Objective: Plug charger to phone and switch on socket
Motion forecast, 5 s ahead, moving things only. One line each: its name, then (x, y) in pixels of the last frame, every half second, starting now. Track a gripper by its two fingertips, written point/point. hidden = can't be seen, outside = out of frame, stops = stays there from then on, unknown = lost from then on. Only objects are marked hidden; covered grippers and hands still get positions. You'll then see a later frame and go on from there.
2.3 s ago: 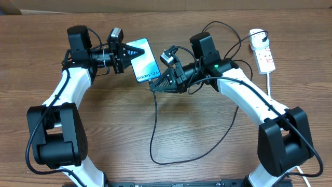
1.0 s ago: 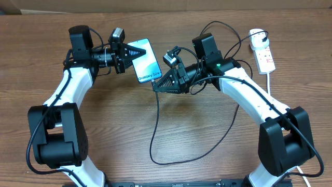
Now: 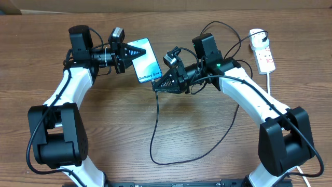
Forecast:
Galaxy smartphone with blue screen: (145, 60) (145, 60) (145, 60) (145, 60) (145, 60) (145, 60) (146, 61) (146, 61) (142, 59) (126, 51) (123, 51)
robot's left gripper: (146, 53)/(146, 53) (146, 53)/(146, 53) (146, 54)/(146, 54) (146, 54)/(146, 54) (146, 53)/(146, 53) (146, 53)/(146, 53) (148, 54)/(148, 54) (147, 54)/(147, 54) (144, 52)/(144, 52) (125, 44)/(125, 44) (122, 44)/(122, 44)
robot's right gripper: (155, 89)/(155, 89) (155, 89)/(155, 89) (153, 90)/(153, 90) (152, 90)/(152, 90) (155, 87)/(155, 87) (156, 85)/(157, 85) (159, 82)/(159, 82) (159, 83)/(159, 83) (159, 83)/(159, 83) (159, 82)/(160, 83) (165, 88)/(167, 88)

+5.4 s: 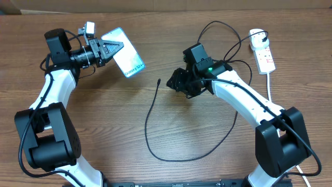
Galaxy smartphone with blue screen: (123, 52) (116, 41) (104, 40) (97, 41) (115, 50) (114, 69) (121, 74) (123, 73) (124, 78) (124, 77) (125, 82)
robot's left gripper: (123, 46)/(123, 46) (115, 34)/(115, 34) (103, 24)/(103, 24) (95, 35)/(95, 35) (113, 45)/(113, 45) (114, 63)/(114, 63) (122, 70)/(122, 70) (122, 66)/(122, 66) (123, 71)/(123, 71) (124, 71)/(124, 71) (124, 75)/(125, 75)
robot's right gripper: (169, 84)/(180, 89) (167, 82)/(186, 89) (167, 81)/(187, 90) (160, 76)/(175, 83) (154, 84)/(168, 91) (159, 88)/(174, 94) stops

